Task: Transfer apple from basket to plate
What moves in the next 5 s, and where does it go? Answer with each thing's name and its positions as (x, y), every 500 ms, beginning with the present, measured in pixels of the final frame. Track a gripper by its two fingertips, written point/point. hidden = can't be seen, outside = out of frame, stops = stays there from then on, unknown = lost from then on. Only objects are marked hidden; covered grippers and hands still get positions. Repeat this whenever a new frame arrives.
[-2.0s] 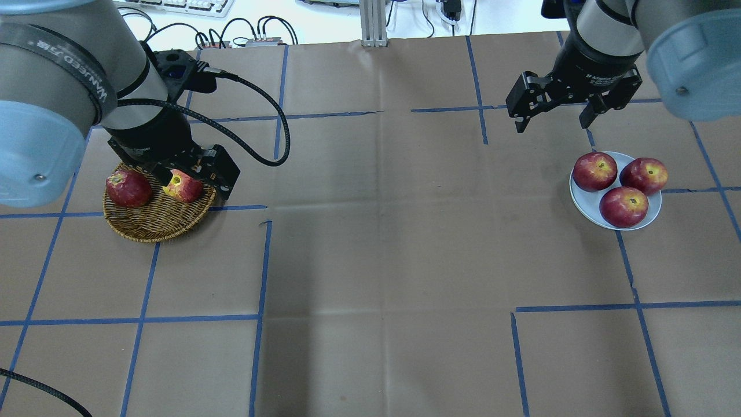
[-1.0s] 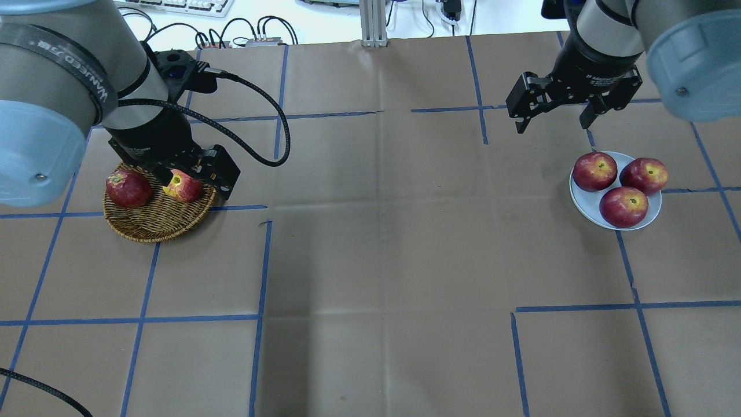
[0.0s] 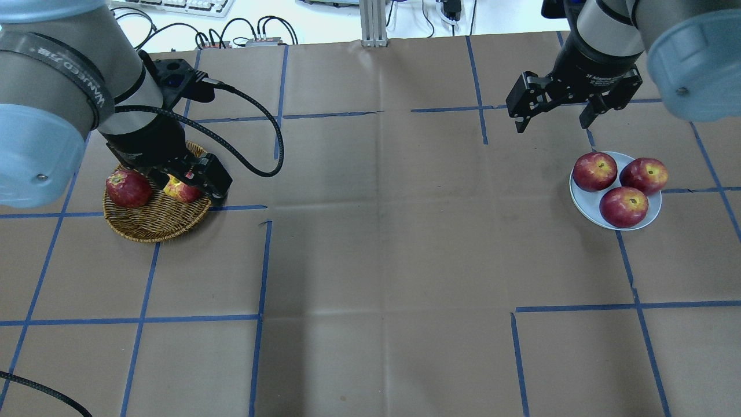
yellow-red apple: (182, 184) (182, 184) (182, 184) (182, 184) (182, 184) (181, 186) (177, 178) (203, 165) (321, 166) (356, 173) (384, 180)
robot's left gripper: (170, 183)/(221, 198) (144, 186)/(186, 201) (154, 168)/(191, 183) (164, 161)/(196, 178) (171, 170)/(200, 187) (173, 182)/(200, 197) (174, 181)/(192, 190) (197, 165)/(219, 171) (305, 165)/(329, 168) (374, 176)/(397, 178) (374, 181)/(396, 184)

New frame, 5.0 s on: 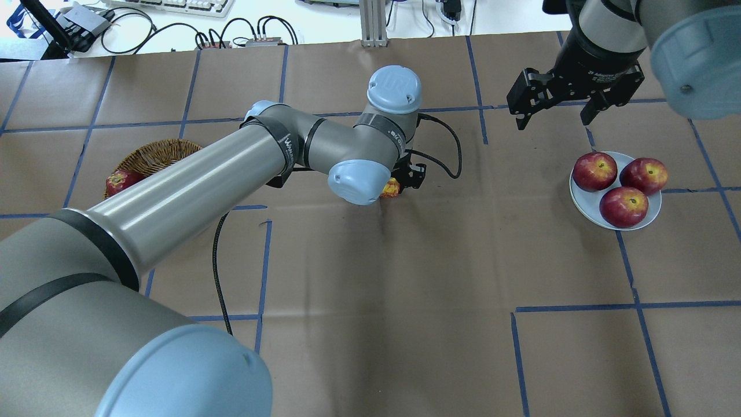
yellow-red apple: (384, 181) (384, 181) (382, 181) (382, 181) (382, 181) (382, 181) (382, 181) (382, 181) (382, 181) (401, 174) (458, 152)
robot's left gripper: (373, 181)/(396, 184) (369, 179)/(397, 182) (326, 148)/(373, 152) (209, 136)/(272, 141) (192, 148)/(256, 153) (195, 147)/(258, 151) (196, 146)/(259, 151) (197, 148)/(258, 154) (174, 141)/(233, 148) (165, 139)/(224, 147) (161, 136)/(219, 143)
robot's right gripper: (522, 124)/(581, 120) (522, 124)/(581, 120) (522, 124)/(581, 120) (521, 123)/(579, 119) (475, 122)/(531, 119) (398, 136)/(448, 136) (367, 146)/(410, 146) (366, 161)/(406, 161) (362, 174)/(400, 174) (366, 180)/(397, 180) (380, 169)/(403, 170)

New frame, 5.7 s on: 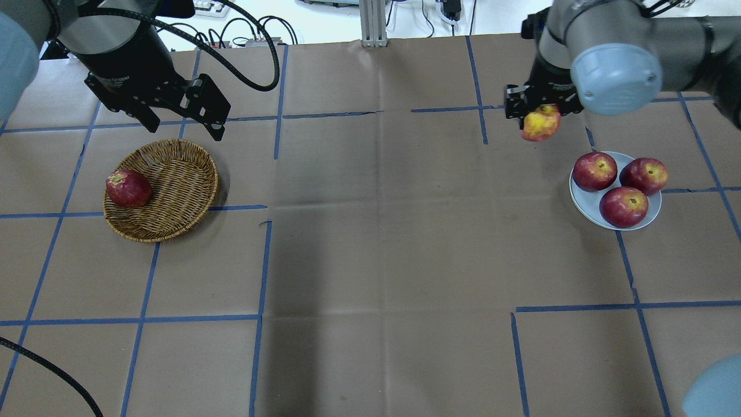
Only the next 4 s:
yellow-red apple: (540, 122) (622, 138) (647, 163) (642, 173) (641, 172) (640, 171) stops
robot's right gripper: (516, 125)/(545, 123) (601, 139)/(630, 136) (625, 164)/(652, 161) (619, 176)/(645, 173) (618, 174)/(644, 171) (616, 169)/(654, 165) (618, 138)/(666, 133) (588, 121)/(643, 120) (523, 128)/(582, 129)

